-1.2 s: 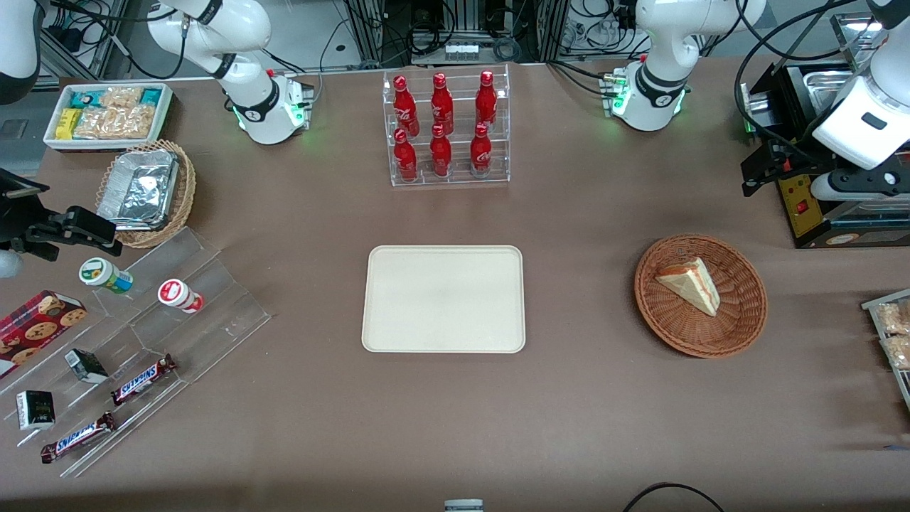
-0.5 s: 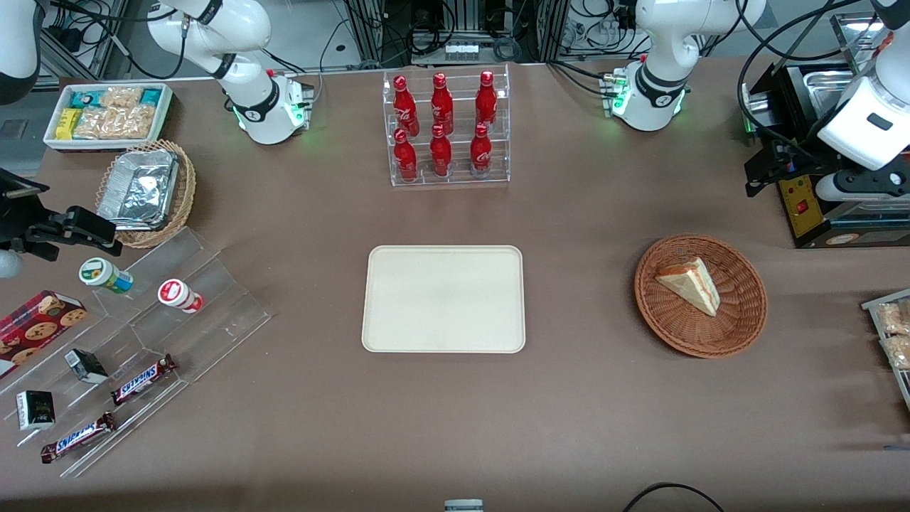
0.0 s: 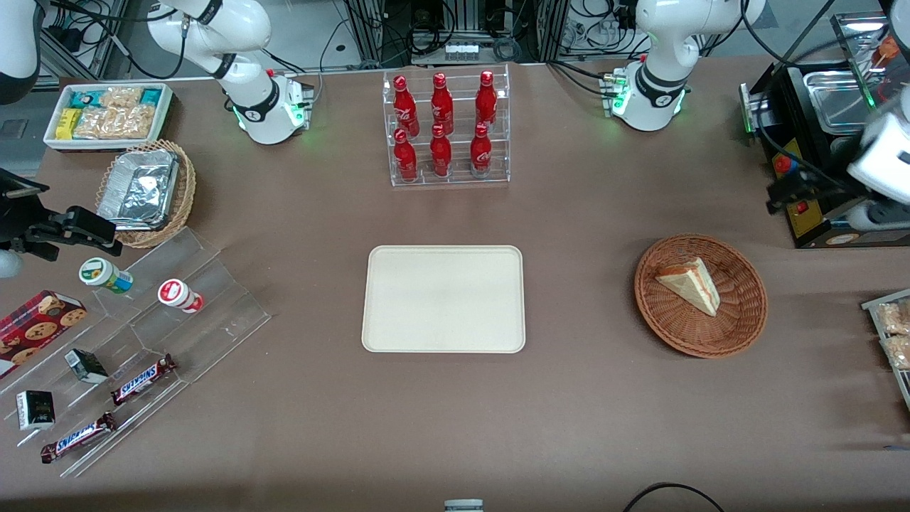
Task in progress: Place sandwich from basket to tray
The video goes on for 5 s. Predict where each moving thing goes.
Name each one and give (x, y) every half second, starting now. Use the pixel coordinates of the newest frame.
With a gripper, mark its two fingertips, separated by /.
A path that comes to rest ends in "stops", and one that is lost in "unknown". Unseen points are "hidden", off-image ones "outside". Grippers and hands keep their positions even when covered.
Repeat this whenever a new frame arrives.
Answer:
triangular sandwich: (691, 284) (691, 284) (691, 284) (691, 284) (691, 284) (693, 283) (696, 279) (692, 278) (640, 296) hidden hidden
gripper: (769, 208)/(827, 202) (775, 253)/(821, 236) (737, 282)/(770, 258) (713, 300)/(732, 269) (699, 306)/(715, 274) (687, 301)/(703, 271) (683, 289)/(692, 275) (693, 280)/(701, 270) (618, 298)/(629, 290) (543, 312)/(555, 310) (497, 304)/(509, 303)

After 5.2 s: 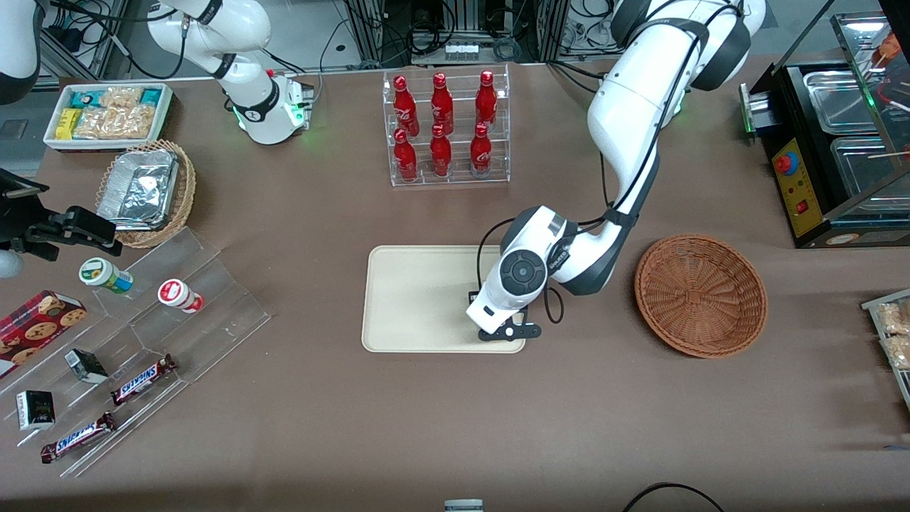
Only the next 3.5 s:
gripper: (490, 303)/(504, 302) (483, 298)/(497, 298) (479, 298)/(502, 298) (491, 299)/(531, 295) (623, 291)/(670, 278) (695, 261)/(746, 250) (742, 212)/(801, 210) (752, 198)/(812, 195)

